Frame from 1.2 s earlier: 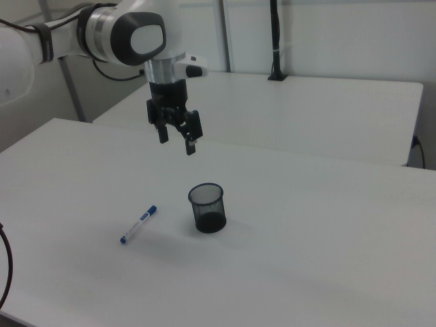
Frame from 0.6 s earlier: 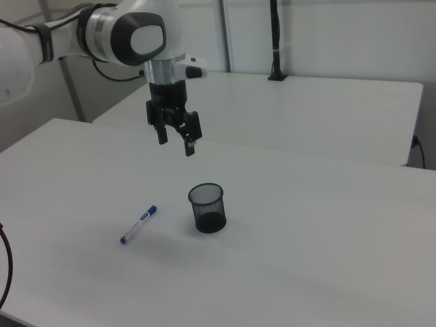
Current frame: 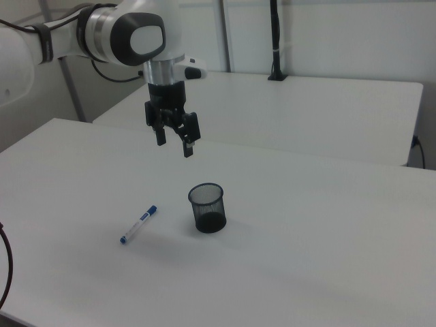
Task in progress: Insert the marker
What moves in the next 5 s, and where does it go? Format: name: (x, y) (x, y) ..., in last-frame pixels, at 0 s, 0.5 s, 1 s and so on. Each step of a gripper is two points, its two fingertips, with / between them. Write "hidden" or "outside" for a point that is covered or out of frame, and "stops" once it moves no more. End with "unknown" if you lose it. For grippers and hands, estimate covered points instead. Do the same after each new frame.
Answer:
blue and white marker: (138, 225) (138, 225) (138, 225) (138, 225) (138, 225) (138, 225) (141, 218) (151, 198) (160, 178) (179, 167) (209, 167)
gripper: (189, 155)/(164, 145) (187, 156)/(161, 146) (160, 159)/(134, 149) (154, 175)/(129, 166) (154, 195)/(132, 188) (162, 210)/(144, 204) (158, 214)/(148, 211) (156, 212)/(151, 211) (167, 170)/(162, 168) (197, 149)/(192, 147) (232, 146)/(227, 144)

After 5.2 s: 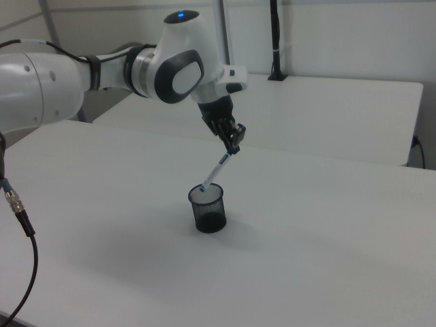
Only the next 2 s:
blue and white marker: (218, 168) (218, 176) (216, 186) (213, 197) (212, 200)
gripper: (236, 151)/(232, 149) (237, 164)/(233, 162) (235, 167)/(230, 165) (229, 173)/(212, 164) (198, 171)/(174, 159)

